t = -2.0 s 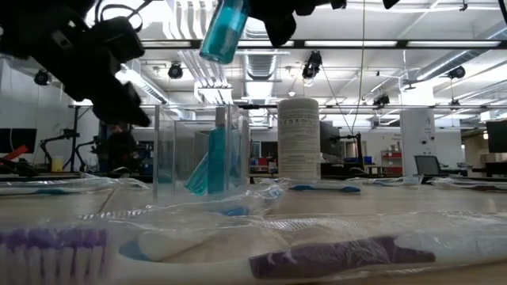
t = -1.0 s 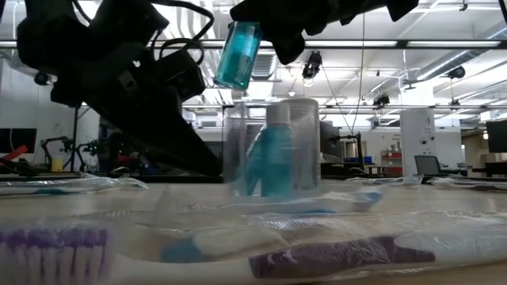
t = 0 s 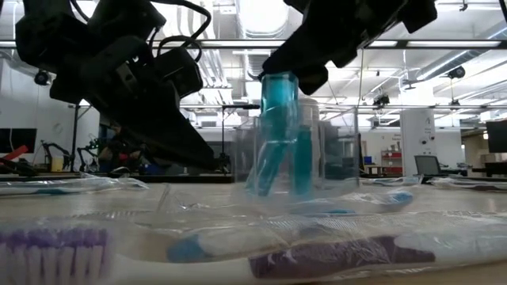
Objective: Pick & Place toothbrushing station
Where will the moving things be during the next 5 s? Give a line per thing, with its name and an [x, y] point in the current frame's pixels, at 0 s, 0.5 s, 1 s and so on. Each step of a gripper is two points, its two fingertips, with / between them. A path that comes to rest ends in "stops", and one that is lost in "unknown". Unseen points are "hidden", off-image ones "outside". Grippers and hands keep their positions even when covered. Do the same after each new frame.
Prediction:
blue mouthwash bottle: [280, 101] [280, 108] [267, 154] stops
robot's left gripper: [215, 160]/[211, 148] [217, 158]/[213, 146] [217, 158]/[214, 146] [210, 99]/[204, 84] [188, 40]/[179, 23] stops
robot's right gripper: [267, 69]/[263, 77] [270, 74]/[265, 83] [259, 52]/[254, 64] [293, 7]/[285, 22] [411, 61]/[405, 72] outside outside outside outside outside outside

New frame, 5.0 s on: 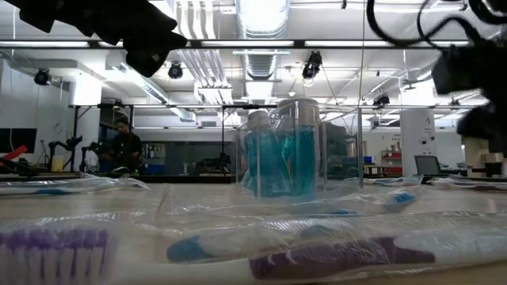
blue mouthwash bottle: [267, 154] [267, 154] [267, 154] [267, 154] [267, 154] [267, 154] [267, 154] [269, 153] [268, 155] [280, 154] [289, 152]
blue mouthwash bottle: hidden [425, 94] [332, 8] [311, 21] [264, 33] [247, 58] [241, 77] [244, 86] [241, 87] [245, 115] [248, 103]
blue mouthwash bottle: [302, 151] [302, 151] [302, 151] [302, 151] [302, 151] [302, 151] [302, 151] [302, 151] [304, 151] [316, 150] [329, 148]
blue mouthwash bottle: [269, 157] [269, 157] [269, 157] [269, 157] [269, 157] [269, 157] [269, 157] [270, 157] [274, 156] [287, 154] [294, 153]
clear plastic organizer: [299, 152] [299, 152] [299, 152] [299, 152] [299, 152] [299, 152] [299, 152] [299, 152] [301, 152] [315, 150] [331, 147]
wrapped blue toothbrush: [292, 226] [292, 226] [292, 226] [292, 226] [292, 226] [292, 226] [292, 226] [292, 226] [296, 226] [314, 225] [339, 232]
robot's right gripper: outside [390, 70]/[385, 76] outside outside outside/[253, 7] [236, 23]/[237, 32] [232, 45]/[233, 53] [234, 56]/[236, 64] [232, 56]/[233, 63] [233, 86]/[235, 92] [233, 66]/[234, 74]

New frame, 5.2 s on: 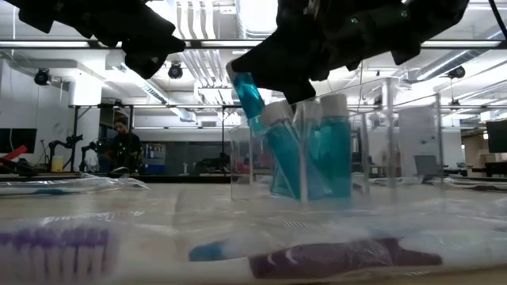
blue mouthwash bottle: [293, 151] [300, 150] [306, 150] [306, 150] [306, 150] [306, 150] [306, 149] [306, 148] [306, 146] [313, 145] [327, 144]
blue mouthwash bottle: [249, 98] [251, 92] [253, 87] [252, 84] [252, 84] [252, 84] [253, 82] [256, 76] [260, 71] [267, 68] [271, 76]
blue mouthwash bottle: [334, 147] [341, 146] [347, 146] stops
blue mouthwash bottle: [297, 152] [302, 151] [306, 150] [306, 150] [306, 150] [306, 150] [306, 150] [306, 150] [306, 150] [309, 151] [314, 151]
clear plastic organizer: [337, 146] [345, 144] [352, 142] stops
wrapped blue toothbrush: [349, 234] [355, 236] [360, 237] [360, 237] [360, 237] [360, 237] [360, 238] [362, 239] stops
wrapped purple toothbrush: [253, 256] [255, 255] [257, 255] [257, 255] [257, 255] [257, 255] [258, 255] [260, 255] stops
robot's left gripper: [184, 45]/[175, 28] [184, 45]/[175, 29] [186, 46]/[178, 32] [180, 86]/[177, 69] [215, 123]/[216, 109] [237, 111]/[239, 97] [236, 136]/[238, 123] [237, 136]/[240, 122] stops
robot's right gripper: [237, 67]/[238, 76] [239, 60]/[239, 69] [239, 51]/[239, 60] [239, 51]/[239, 60] [239, 51]/[239, 60] [239, 51]/[239, 60] [240, 50]/[239, 59] [241, 47]/[240, 57] [244, 38]/[243, 49] [251, 24]/[249, 38] [256, 31]/[253, 44]

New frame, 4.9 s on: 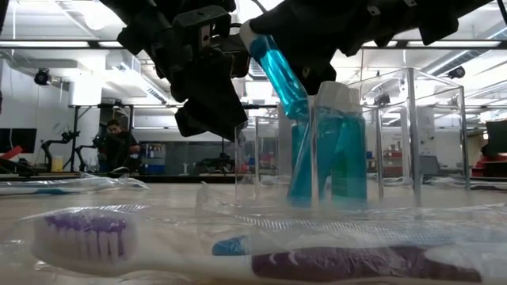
blue mouthwash bottle: [277, 70] [248, 98] [195, 137] [136, 180] [78, 222] stops
robot's left gripper: [238, 140]/[242, 127] [249, 116]/[253, 101] [248, 116]/[252, 100] [209, 113]/[211, 99] [184, 69]/[192, 51] [198, 55]/[207, 35] [186, 52]/[201, 34] [157, 86]/[180, 69] [191, 73]/[216, 54] [177, 59]/[208, 41] [122, 93]/[143, 88]
robot's right gripper: [255, 30]/[253, 44] [256, 27]/[252, 49] [260, 44]/[257, 59] [263, 61]/[262, 72] [307, 37]/[308, 43] [328, 5]/[328, 12] [323, 40]/[323, 45] [332, 45]/[332, 48] [340, 61]/[339, 62] [356, 82]/[354, 81] [365, 96]/[364, 95]

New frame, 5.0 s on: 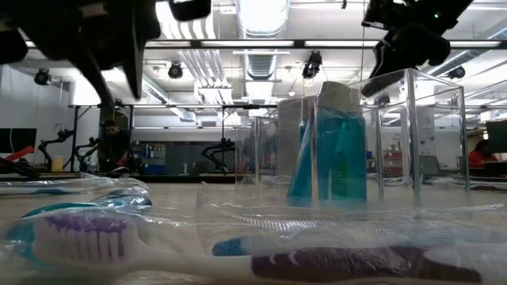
robot's left gripper: [122, 93]/[143, 88] [150, 141]/[166, 135] [155, 122]/[170, 116] [150, 124]/[165, 118] [140, 126]/[157, 121] [140, 126]/[156, 121] [143, 124]/[160, 118] [138, 127]/[164, 119] [131, 160]/[178, 143] [117, 199]/[167, 183] [118, 208]/[159, 195]
robot's right gripper: [365, 96]/[364, 95] [369, 106]/[368, 105] stops

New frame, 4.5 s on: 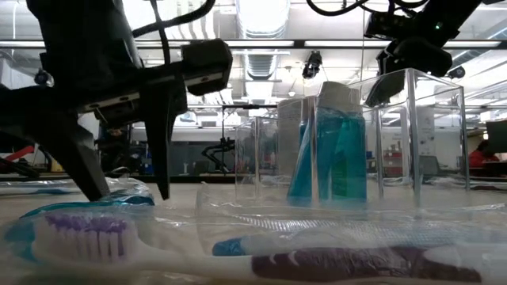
blue mouthwash bottle: [79, 222] [78, 221] [78, 220] [166, 164] [219, 92] [250, 60] [278, 59] [299, 74] [298, 105] [295, 121] [292, 137]
robot's left gripper: [117, 199]/[167, 183] [118, 208]/[159, 195] [127, 204]/[158, 194] [179, 153]/[199, 143] [224, 66]/[237, 54] [257, 30]/[268, 19] [287, 21]/[298, 11] [300, 40]/[313, 28] [294, 53]/[313, 37] [282, 37]/[300, 21] outside

